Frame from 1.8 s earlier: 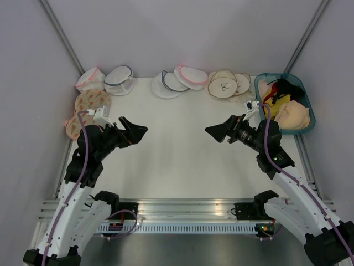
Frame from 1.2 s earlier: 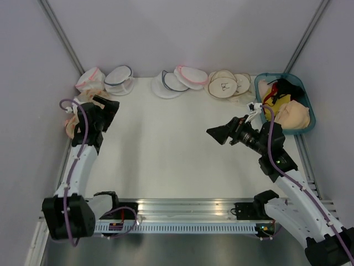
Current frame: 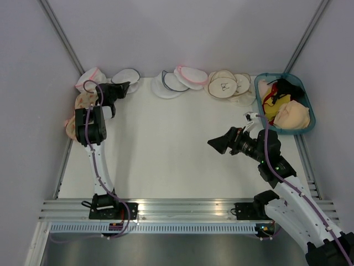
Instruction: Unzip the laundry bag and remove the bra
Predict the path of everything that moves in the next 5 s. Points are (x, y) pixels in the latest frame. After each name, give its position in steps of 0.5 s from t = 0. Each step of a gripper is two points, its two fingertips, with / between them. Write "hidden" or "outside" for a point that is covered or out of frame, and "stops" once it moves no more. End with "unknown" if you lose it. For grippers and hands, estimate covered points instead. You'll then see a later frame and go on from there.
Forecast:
white mesh laundry bag with blue trim: (126, 81) (154, 116) (170, 136) (174, 143) (174, 144) (174, 144) (178, 144) (187, 143) (192, 142) (192, 148) (191, 151)
robot's left gripper: (129, 83)/(129, 83) (144, 101)/(144, 101) (170, 138)/(170, 138) (172, 141)/(172, 141) (172, 140)/(172, 140) (172, 140)/(172, 140) (175, 143)/(175, 143) (181, 135)/(182, 135) (167, 147)/(179, 143) (168, 159)/(178, 151) (179, 153)/(185, 148)
robot's right gripper: (209, 141)/(219, 140) (208, 141)/(218, 140) (196, 153)/(206, 151) (183, 153)/(190, 151) (178, 150)/(184, 148) (179, 148)/(179, 148) (189, 148)/(189, 148) (206, 150)/(206, 150) (204, 155)/(204, 155) (181, 164)/(181, 164) (180, 166)/(180, 166)

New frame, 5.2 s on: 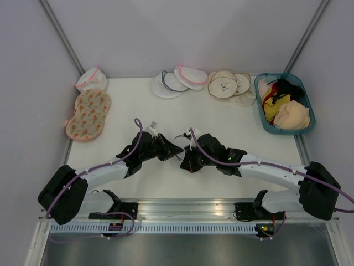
white mesh laundry bag with blue trim: (190, 152) (181, 149) (186, 139) (189, 137) (189, 160) (189, 162) (178, 153) (182, 143) (188, 141) (190, 151) (189, 156)
robot's left gripper: (182, 150)/(182, 150) (171, 144)/(171, 144) (179, 139)/(179, 139) (163, 137)/(174, 134) (164, 158)/(174, 151) (177, 151)/(177, 151) (168, 142)/(168, 142) (170, 134)/(171, 134) (158, 138)/(169, 133) (169, 151)/(178, 144) (188, 149)/(188, 149)
robot's right gripper: (181, 167)/(181, 167) (189, 169)/(189, 169) (208, 151)/(208, 151) (209, 147)/(209, 147) (173, 166)/(173, 166) (172, 168)/(172, 168) (185, 170)/(185, 170) (207, 147)/(207, 147) (208, 155)/(208, 155) (177, 166)/(177, 166) (176, 166)/(176, 166)

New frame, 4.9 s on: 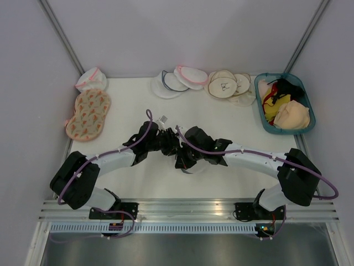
white mesh laundry bag with blue trim: (191, 156) (179, 152) (173, 147) (177, 146) (179, 146) (181, 147) (182, 147) (182, 146) (183, 146) (184, 147) (187, 147)
robot's left gripper: (186, 149)/(188, 148) (179, 144)/(179, 144) (171, 141)/(171, 141) (169, 143)/(173, 140) (155, 139)/(164, 133) (144, 145)/(153, 138) (142, 148)/(150, 140) (141, 150)/(150, 142) (148, 146)/(157, 139) (172, 131)/(185, 130) (171, 137)/(186, 141)
robot's right gripper: (176, 167)/(176, 167) (177, 168)/(177, 168) (192, 168)/(192, 168) (204, 155)/(204, 155) (198, 158)/(213, 150) (180, 146)/(188, 141) (167, 148)/(174, 142) (177, 142)/(177, 142) (189, 138)/(189, 138) (204, 145)/(204, 145) (206, 144)/(206, 144)

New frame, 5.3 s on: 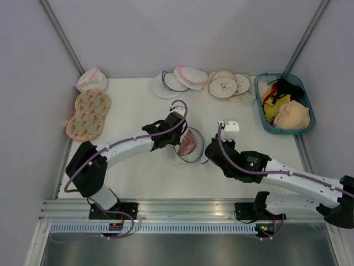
white mesh laundry bag with blue trim: (190, 147) (194, 152) (194, 157) (194, 160) (195, 165) (195, 168) (195, 166) (195, 164) (194, 164) (194, 163) (195, 160)
pink satin bra: (187, 145) (184, 145) (181, 150) (181, 152) (184, 154) (186, 154) (199, 153) (209, 154) (208, 155) (204, 150) (206, 127)
robot's left gripper: (176, 138)/(176, 138) (172, 141)/(172, 141) (168, 149)/(168, 149) (168, 150)/(168, 150) (169, 150)/(169, 150) (169, 151)/(169, 151) (169, 153)/(169, 153) (170, 152)/(170, 152) stops
robot's right gripper: (215, 145)/(215, 145) (217, 155)/(232, 157) (185, 146)/(197, 144) (177, 150)/(186, 148) (184, 156)/(184, 156) (191, 140)/(191, 140) (239, 105)/(239, 105) (216, 112)/(232, 112) (195, 144)/(207, 142) (203, 143)/(203, 143) (214, 117)/(214, 117)

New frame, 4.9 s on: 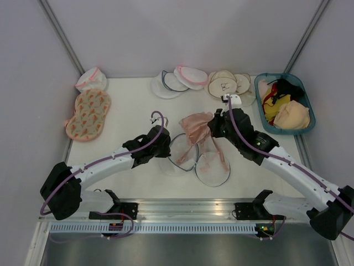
white mesh laundry bag with blue trim: (195, 160) (194, 160) (193, 161) (192, 162) (191, 163) (189, 164) (184, 166) (183, 166) (182, 164) (178, 150) (174, 148)
pink satin bra: (201, 133) (239, 98) (309, 68) (291, 86) (287, 88) stops
robot's left gripper: (169, 150)/(169, 150) (169, 150)/(169, 150) (168, 152)/(168, 152) (166, 153)/(166, 153) (166, 152)/(166, 152) (160, 159)/(160, 159) (154, 164)/(154, 164) (153, 163)/(153, 163) (154, 165)/(154, 165) (156, 158)/(156, 158) (165, 141)/(165, 141)
robot's right gripper: (209, 123)/(209, 123) (247, 86)/(247, 86) (313, 40)/(313, 40) (293, 71)/(293, 71) (287, 67)/(302, 79) (224, 126)/(240, 131) (202, 168)/(217, 170) (204, 181)/(218, 185) (211, 179)/(213, 180) (206, 139)/(206, 139) (194, 136)/(194, 136)

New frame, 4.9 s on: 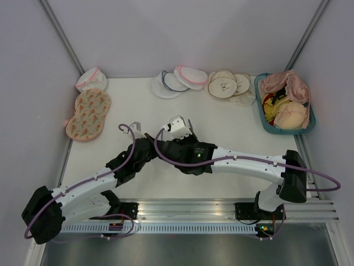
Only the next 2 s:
robot's left gripper: (164, 142)/(164, 142) (157, 147)/(168, 138) (145, 151)/(151, 140) (147, 152)/(155, 141) (154, 150)/(165, 146)
robot's right gripper: (195, 137)/(195, 137) (175, 141)/(175, 141) (166, 150)/(166, 150) (162, 159)/(177, 144) (201, 149)/(220, 143)

